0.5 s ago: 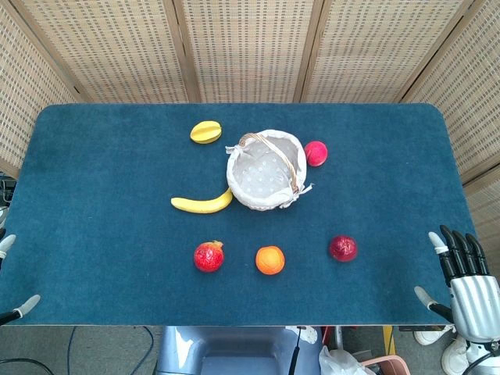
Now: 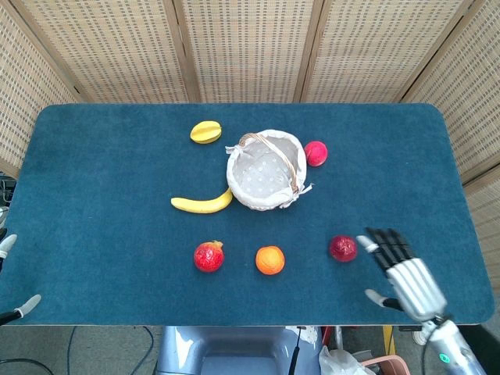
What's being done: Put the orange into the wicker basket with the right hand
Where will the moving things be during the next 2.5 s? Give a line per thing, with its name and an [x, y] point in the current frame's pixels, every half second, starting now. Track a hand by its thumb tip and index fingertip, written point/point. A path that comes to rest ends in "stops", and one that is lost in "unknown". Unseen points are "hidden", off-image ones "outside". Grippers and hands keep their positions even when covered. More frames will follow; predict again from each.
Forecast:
orange: [270, 260] [270, 260] [270, 260] [257, 226] [256, 184] [262, 179]
left robot hand: [40, 296]/[16, 236] [43, 286]/[21, 227] [41, 281]/[19, 222] [41, 277]/[18, 217] [42, 274]/[19, 214] [44, 274]/[22, 215]
right robot hand: [367, 291]/[359, 237] [296, 298]/[262, 257] [266, 279]/[242, 248] [253, 243]/[237, 221] [256, 201]/[236, 169] [263, 195]/[241, 153]

